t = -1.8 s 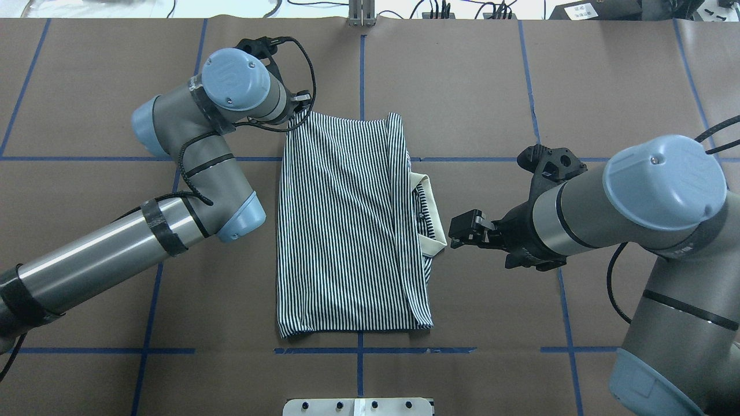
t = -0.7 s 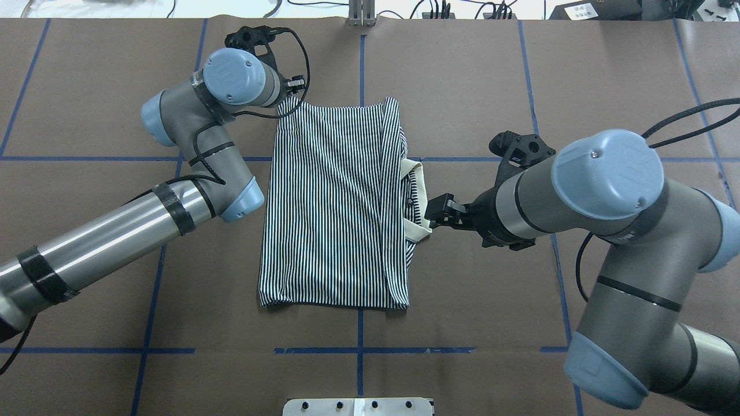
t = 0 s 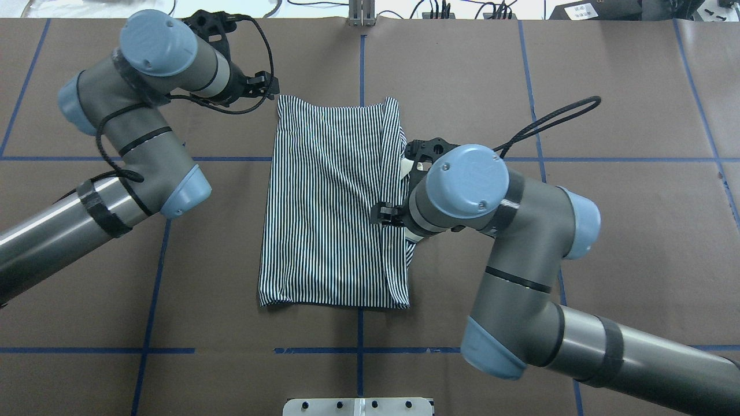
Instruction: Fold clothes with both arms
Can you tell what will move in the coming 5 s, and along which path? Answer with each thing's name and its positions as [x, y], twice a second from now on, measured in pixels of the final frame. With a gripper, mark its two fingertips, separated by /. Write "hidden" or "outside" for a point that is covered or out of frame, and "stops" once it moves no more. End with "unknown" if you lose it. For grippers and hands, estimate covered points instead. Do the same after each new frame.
robot's left gripper: [230, 102]/[271, 96] [199, 116]/[243, 113] [197, 119]/[241, 116] [197, 121]/[241, 118] [199, 121]/[242, 119] [200, 121]/[244, 118] [206, 123]/[249, 120] [209, 128]/[252, 125] stops
robot's right gripper: [385, 222]/[431, 227] [360, 241]/[404, 241] [372, 274]/[415, 270] [381, 281]/[424, 275] [389, 283]/[431, 275] [402, 279]/[445, 270] [423, 277]/[466, 269] [416, 264]/[459, 254] [396, 247]/[438, 234] stops

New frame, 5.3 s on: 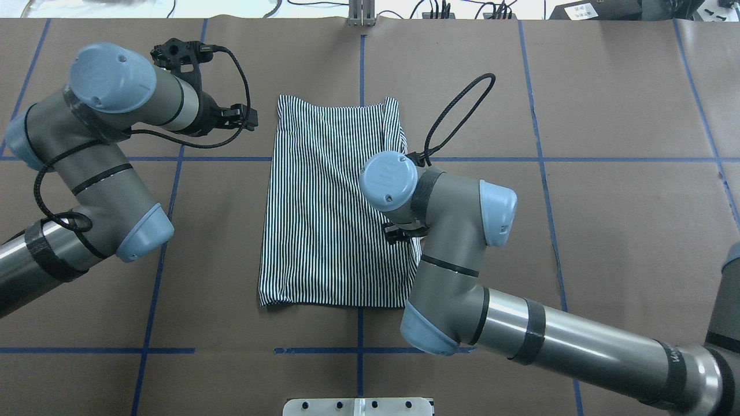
robot's left gripper: [209, 130]/[252, 126] [212, 131]/[254, 127] [210, 131]/[253, 127] [207, 130]/[250, 126] [206, 129]/[249, 126] [206, 129]/[249, 125] [206, 129]/[249, 125] [207, 128]/[250, 125] [208, 128]/[251, 124] [209, 128]/[252, 124] [223, 164]/[264, 149]
robot's right gripper: [413, 238]/[453, 224] [478, 224]/[521, 205] [421, 180]/[462, 163] [382, 161]/[420, 144] [389, 165]/[426, 148] [390, 166]/[426, 149] [386, 166]/[422, 149] [389, 169]/[425, 153] [418, 154]/[454, 137] [471, 110]/[508, 92] [455, 115]/[496, 103]

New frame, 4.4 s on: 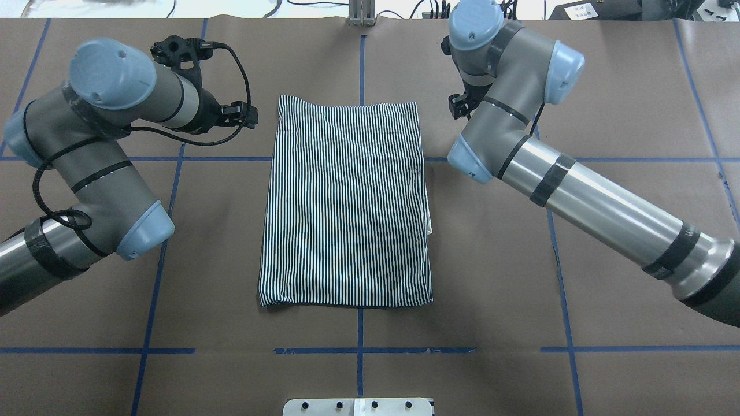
robot's left gripper: [209, 127]/[251, 124] [215, 143]/[257, 133] [243, 258]/[283, 233] [256, 318]/[294, 289] [254, 304]/[290, 276] [256, 301]/[287, 277] [267, 296]/[279, 286] [277, 287]/[278, 286] [278, 280]/[280, 279] stops
robot's right gripper: [468, 118]/[505, 100] [458, 109]/[498, 94] [453, 136]/[497, 132] [444, 143]/[490, 144] [442, 143]/[488, 145] [442, 144]/[488, 146] [441, 144]/[487, 146] [433, 147]/[479, 153] [398, 195]/[440, 216] [373, 241]/[407, 273] [368, 265]/[398, 299]

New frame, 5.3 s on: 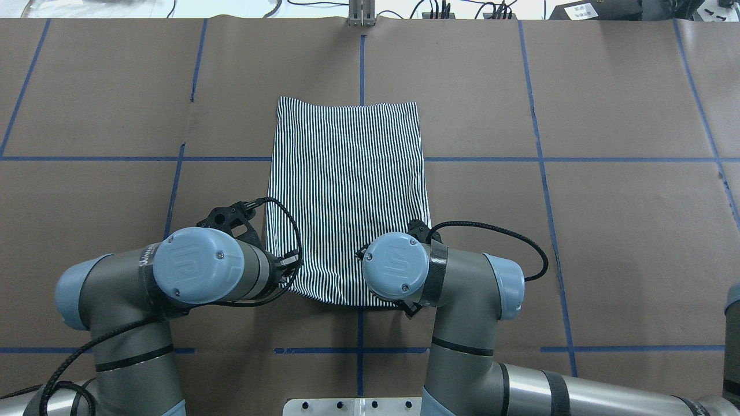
striped shirt: [349, 205] [349, 205] [349, 205] [349, 205] [349, 205] [349, 221] [349, 243] [349, 242] [349, 224] [348, 208] [346, 198]
robot's left gripper: [280, 278]/[281, 277] [280, 277]/[281, 276] [280, 277]/[281, 276] [281, 277]/[282, 277] [282, 278]/[283, 277] [288, 299]/[289, 298] [288, 338]/[289, 337] [283, 325]/[284, 325] [284, 277]/[286, 276] [281, 237]/[282, 237] [270, 161]/[272, 160]
robot's right gripper: [372, 268]/[401, 301] [377, 273]/[406, 306] [382, 278]/[400, 299] [388, 282]/[394, 290] [388, 281]/[390, 283] [390, 296]/[392, 298] [395, 331]/[397, 334] [392, 301]/[394, 303] [389, 249]/[391, 251] [377, 211]/[379, 213] [367, 149]/[370, 152]

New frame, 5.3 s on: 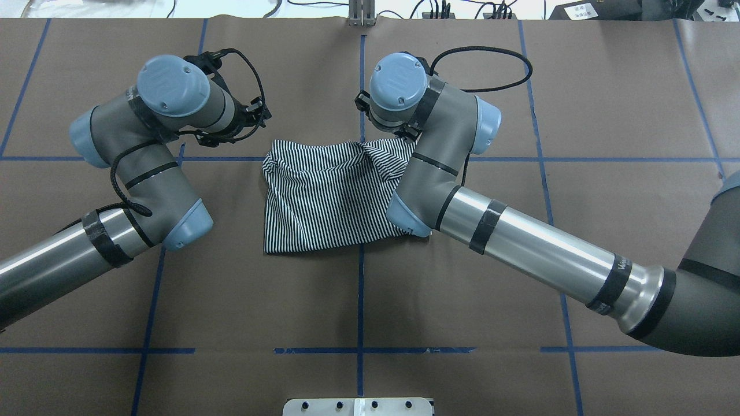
robot's left gripper: [237, 139]/[262, 125] [213, 128]/[251, 110] [167, 106]/[208, 91] [154, 97]/[196, 84] [155, 99]/[198, 86] [157, 98]/[199, 85] [137, 82]/[181, 72] outside/[50, 50] outside outside outside
robot's right gripper: [374, 119]/[396, 135] [363, 102]/[400, 119] [349, 128]/[391, 126] [356, 157]/[394, 143] [381, 159]/[416, 141] [432, 118]/[466, 96] [509, 84]/[549, 67] [679, 64]/[721, 51] outside outside outside

